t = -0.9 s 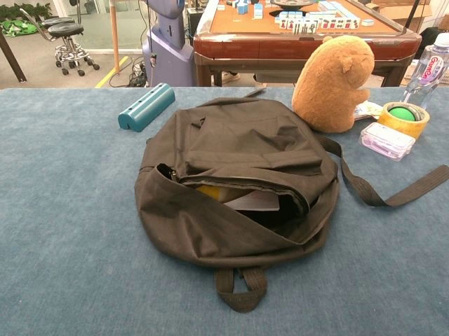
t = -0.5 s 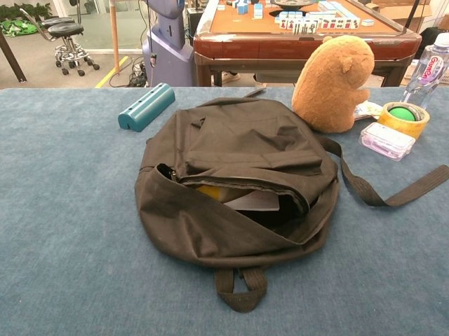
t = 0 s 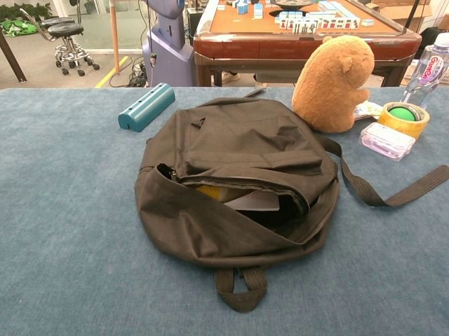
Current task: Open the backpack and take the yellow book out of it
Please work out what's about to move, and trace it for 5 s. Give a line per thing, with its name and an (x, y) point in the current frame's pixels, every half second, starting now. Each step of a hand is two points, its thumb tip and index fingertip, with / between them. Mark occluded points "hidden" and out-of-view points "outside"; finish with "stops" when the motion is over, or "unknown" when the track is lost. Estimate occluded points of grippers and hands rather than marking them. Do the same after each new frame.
black backpack: (236, 186) (236, 186) (236, 186) (236, 186) (236, 186) (237, 178) (238, 168) (239, 162) (237, 161) (235, 157) (232, 155)
left robot hand: outside (72, 146)/(118, 60) (156, 185)/(211, 108) (210, 200)/(261, 138) (224, 179)/(249, 142) (222, 116)/(230, 90) (230, 92)/(235, 70) (231, 79)/(236, 58) (224, 81)/(230, 60) (207, 72)/(212, 53) (194, 72)/(200, 53)
right robot hand: outside outside outside outside outside outside (349, 246)/(299, 194) (306, 222)/(267, 179) (268, 207)/(239, 171) (257, 211)/(232, 175) (255, 223)/(230, 184)

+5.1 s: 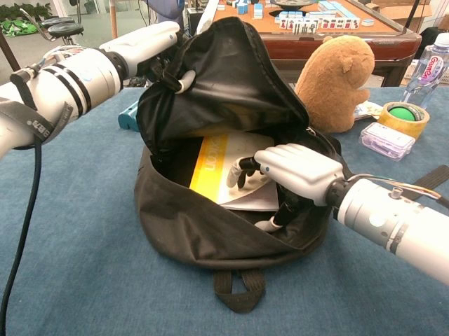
black backpack: (232, 155) (229, 154) (226, 152) (224, 152) (223, 154) (226, 158) (232, 165) (229, 183) stops
yellow and white book: (235, 172) (234, 169) (233, 163) (240, 152) (247, 137) (271, 83) (356, 35) (379, 6) (344, 39) (272, 129) (280, 185)
left robot hand: (192, 73)/(198, 54) (184, 74)/(190, 56) (174, 74)/(181, 57) (170, 76)/(177, 58) (173, 80)/(180, 61) (177, 96)/(187, 72) (175, 134)/(192, 80) (135, 102)/(153, 49) (95, 95)/(111, 42) (58, 107)/(76, 52) (20, 116)/(38, 60)
right robot hand: (255, 225)/(230, 186) (252, 220)/(229, 181) (247, 199)/(233, 173) (245, 166)/(238, 157) (250, 133)/(242, 126) (286, 45)/(275, 34) outside outside outside (288, 92)/(270, 51) (354, 88)/(382, 0)

